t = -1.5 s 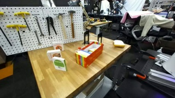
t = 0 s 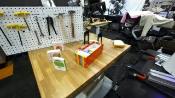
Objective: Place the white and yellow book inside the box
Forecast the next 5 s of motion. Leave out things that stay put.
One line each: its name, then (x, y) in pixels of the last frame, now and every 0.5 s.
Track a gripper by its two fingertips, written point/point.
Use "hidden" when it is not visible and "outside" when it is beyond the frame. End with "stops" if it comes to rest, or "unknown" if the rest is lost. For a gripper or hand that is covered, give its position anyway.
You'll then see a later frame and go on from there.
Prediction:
gripper: (102, 19)/(92, 23) (98, 23)/(88, 26) (97, 27)/(88, 31) (95, 33)/(89, 38) (93, 34)/(87, 38) (94, 35)/(88, 40) (92, 37)/(87, 42) (92, 38)/(87, 43) (93, 39)/(88, 44) (93, 40)/(89, 44) (93, 42)/(91, 43)

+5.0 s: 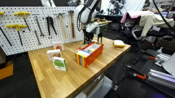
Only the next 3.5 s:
white and yellow book: (94, 44) (93, 41) (92, 32) (91, 30) (94, 37) (95, 43) (94, 47) (93, 50)
gripper: (93, 42)/(91, 43) (92, 39)/(91, 40) (90, 28)/(89, 29) (89, 25)/(88, 26) (91, 34)/(90, 34) (93, 40)/(92, 41) (93, 39)/(90, 41) (93, 38)/(90, 41)

